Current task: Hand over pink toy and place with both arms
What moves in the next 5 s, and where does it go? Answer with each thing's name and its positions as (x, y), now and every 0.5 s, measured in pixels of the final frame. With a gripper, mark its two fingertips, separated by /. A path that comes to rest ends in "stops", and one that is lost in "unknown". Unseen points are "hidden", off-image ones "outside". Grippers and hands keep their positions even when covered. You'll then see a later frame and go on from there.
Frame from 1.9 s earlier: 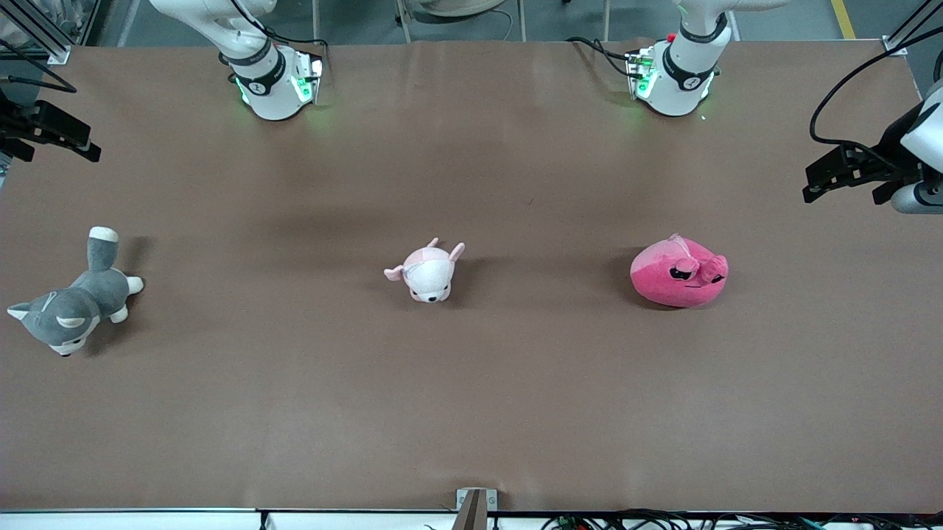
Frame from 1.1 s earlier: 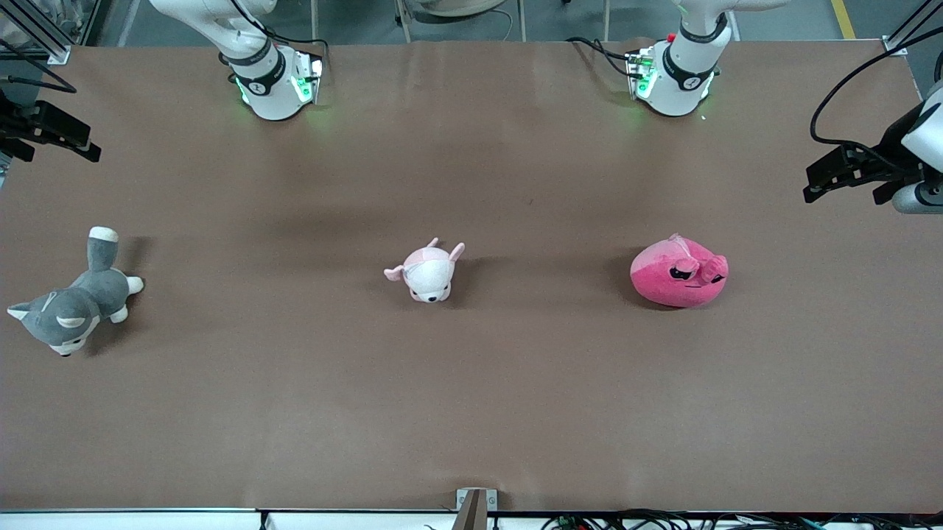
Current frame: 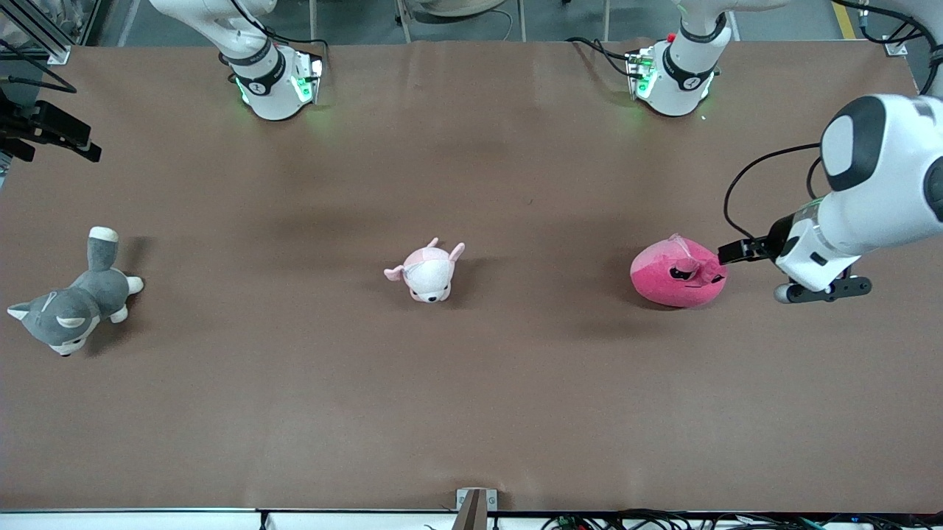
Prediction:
bright pink round plush toy: (679, 272) (679, 272) (679, 272) (679, 272) (678, 285) (604, 242) (488, 195) (434, 175) (428, 174) (416, 177) (397, 184)
robot's left gripper: (722, 260)/(768, 254) (706, 265)/(748, 259) (703, 272)/(736, 266) (711, 273)/(719, 271) (700, 269)/(704, 267) (630, 216)/(635, 214) (499, 160)/(505, 159) (441, 140)/(446, 139) stops
robot's right gripper: (35, 155)/(96, 156) (33, 155)/(95, 155) (32, 156)/(94, 157) (48, 197)/(106, 200) (79, 217)/(129, 230) (190, 197)/(225, 232) (274, 177)/(299, 220) (330, 159)/(349, 206) (372, 142)/(391, 186) (391, 141)/(403, 166) (395, 148)/(398, 154)

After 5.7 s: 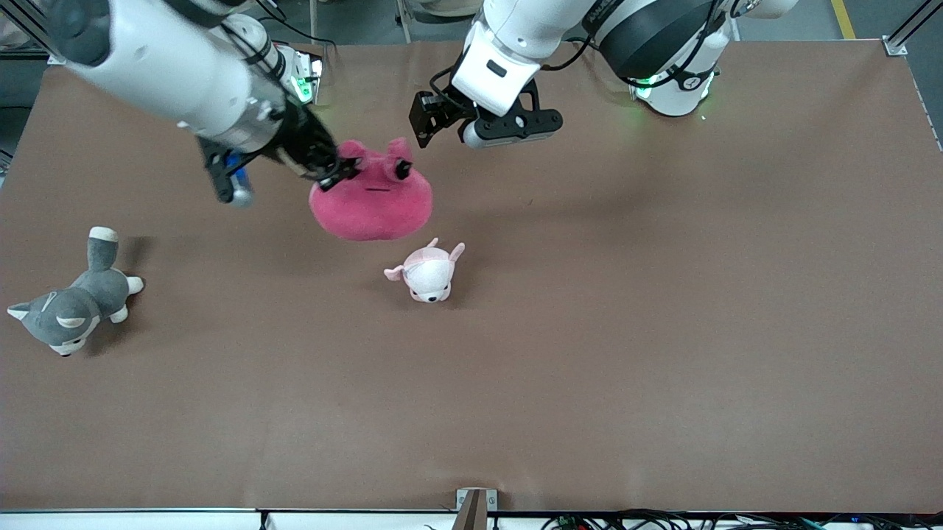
bright pink round plush toy: (371, 194) (292, 234) (295, 243) (290, 245) (286, 253) stops
robot's left gripper: (422, 141)/(459, 136) (523, 159)/(579, 150) (701, 169)/(762, 163) (791, 180)/(853, 176) (797, 170)/(859, 168) (812, 171)/(874, 169) (823, 182)/(886, 180) (824, 183)/(887, 181) (827, 185)/(889, 183) (829, 185)/(891, 183) (835, 186)/(897, 183)
robot's right gripper: (350, 167)/(353, 173) (267, 216)/(270, 220) (269, 227)/(272, 231) (265, 230)/(268, 234) (221, 240)/(244, 256) (135, 271)/(179, 275) (81, 254)/(135, 257) (53, 254)/(108, 257) (68, 233)/(123, 234) (54, 202)/(112, 202) (53, 173)/(111, 173)

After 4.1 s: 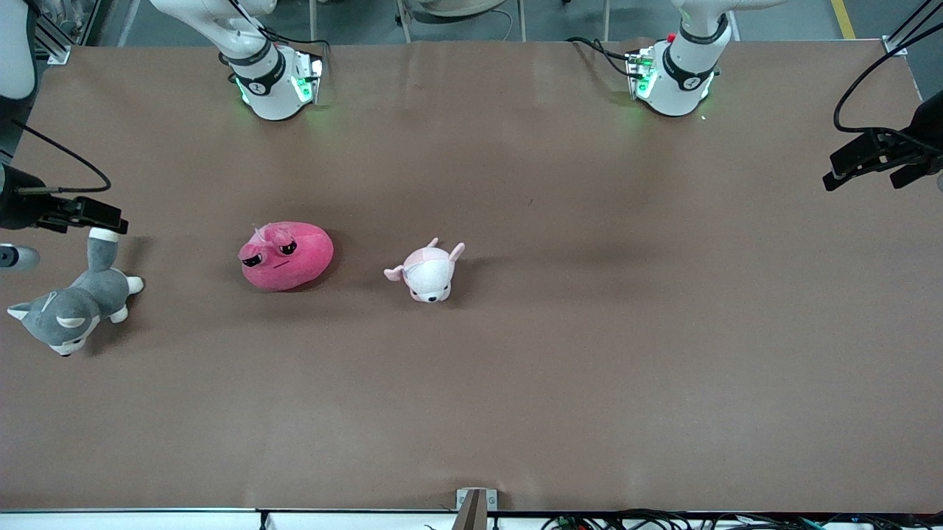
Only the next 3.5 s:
robot's right gripper: (67, 226)/(122, 227) (53, 193)/(111, 193) (56, 169)/(114, 168) stops

